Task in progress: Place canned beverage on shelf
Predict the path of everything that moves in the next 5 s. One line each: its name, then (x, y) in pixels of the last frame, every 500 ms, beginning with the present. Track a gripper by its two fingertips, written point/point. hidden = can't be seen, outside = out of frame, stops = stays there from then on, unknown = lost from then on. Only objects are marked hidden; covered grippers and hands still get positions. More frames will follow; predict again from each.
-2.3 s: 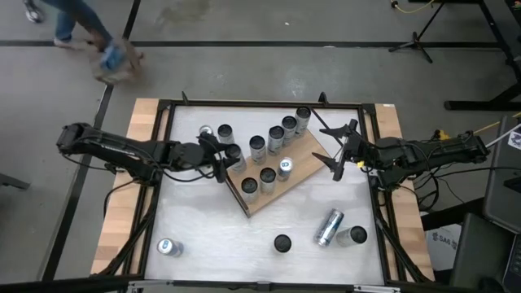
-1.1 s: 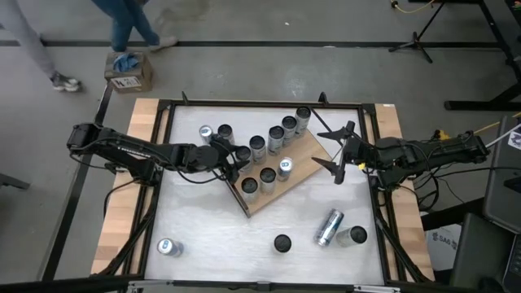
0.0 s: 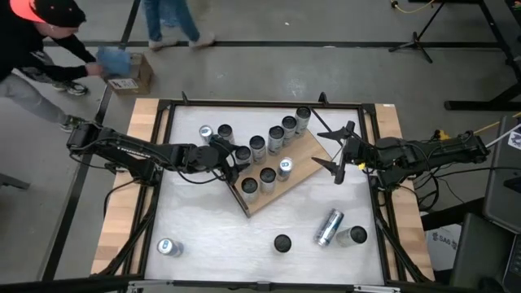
silver and blue can: (284, 169) (284, 169) (284, 169) (284, 169) (284, 169) (284, 169) (284, 169) (284, 170) (284, 170) (286, 168) (294, 159)
robot's left gripper: (241, 148)/(250, 164) (239, 144)/(248, 160) (234, 137)/(242, 153) (235, 138)/(242, 154) (230, 133)/(238, 147) (226, 129)/(234, 143) stops
robot's right gripper: (312, 157)/(317, 135) (312, 157)/(317, 135) (312, 158)/(317, 136) (312, 158)/(317, 136) (311, 159)/(317, 137) (302, 180)/(302, 158) (288, 174)/(293, 154) (286, 172)/(290, 153) (282, 174)/(287, 156) (282, 170)/(285, 159) (288, 162)/(292, 151)

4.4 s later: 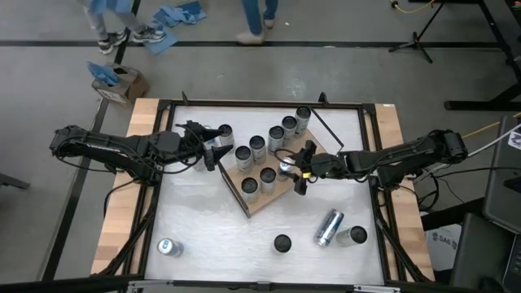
silver and blue can: (285, 169) (292, 160) (300, 151) (307, 142) stops
robot's right gripper: (282, 171)/(286, 158) (285, 166)/(289, 155) (299, 152)/(301, 141) (304, 144)/(306, 133) (305, 143)/(307, 132) (304, 143)/(306, 132) (305, 144)/(307, 133) (305, 144)/(307, 133) (305, 147)/(308, 131) (306, 145)/(309, 129) (311, 141)/(315, 124)

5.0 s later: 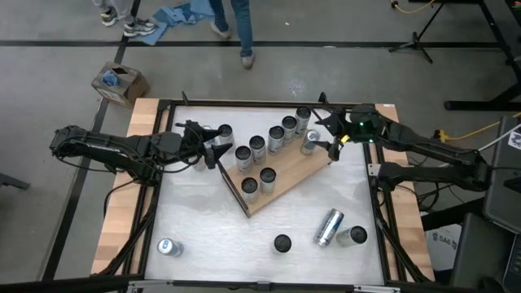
robot's right gripper: (311, 141)/(315, 124) (318, 146)/(319, 129) (328, 163)/(325, 146) (326, 189)/(321, 172) (336, 212)/(329, 197) (348, 229)/(340, 210) (357, 241)/(358, 221) (357, 245)/(358, 225) (355, 244)/(357, 223) (354, 245)/(355, 224) (352, 245)/(353, 227)

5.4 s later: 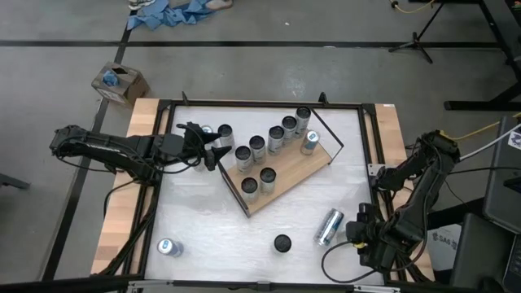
grey can with black top: (352, 236) (347, 228) (320, 196) (303, 182) (287, 172) (285, 174) stops
robot's left gripper: (223, 135)/(232, 147) (223, 135)/(232, 147) (223, 135)/(232, 147) (223, 135)/(232, 147) (226, 138)/(236, 151) (230, 141)/(240, 154) stops
robot's right gripper: (354, 244)/(354, 227) (352, 237)/(349, 220) (325, 203)/(319, 187) (299, 181)/(292, 165) (292, 183)/(285, 168) (288, 183)/(281, 169) (288, 183)/(281, 168) (288, 181)/(280, 166) stops

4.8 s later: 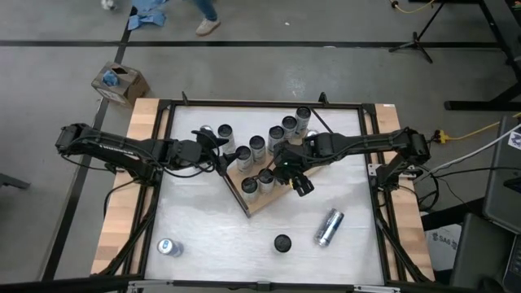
robot's left gripper: (230, 141)/(241, 153) (230, 141)/(241, 153) (231, 136)/(242, 147) (229, 116)/(242, 127) (218, 104)/(235, 114) (219, 119)/(236, 128) (219, 123)/(236, 131) (219, 128)/(235, 137) stops
robot's right gripper: (285, 181)/(278, 166) (286, 180)/(276, 160) (287, 179)/(278, 157) (307, 172)/(300, 148) (327, 167)/(324, 143) (327, 173)/(326, 150) (325, 176)/(323, 153) stops

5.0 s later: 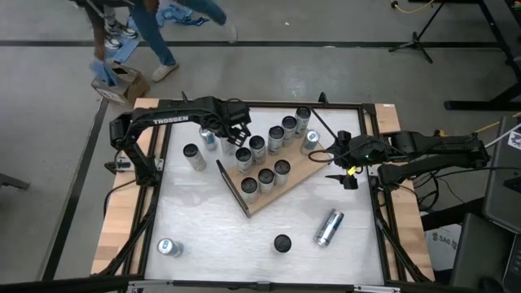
grey can with black top: (227, 139) (226, 138) (225, 144) (226, 149) (228, 154) (230, 160) (233, 164) stops
robot's left gripper: (221, 130)/(233, 136) (218, 124)/(229, 131) (218, 131)/(229, 139) (219, 137)/(230, 146) (219, 144)/(230, 152) (220, 147)/(232, 156) (223, 154)/(234, 163) (223, 156)/(234, 165) (224, 156)/(236, 166) stops

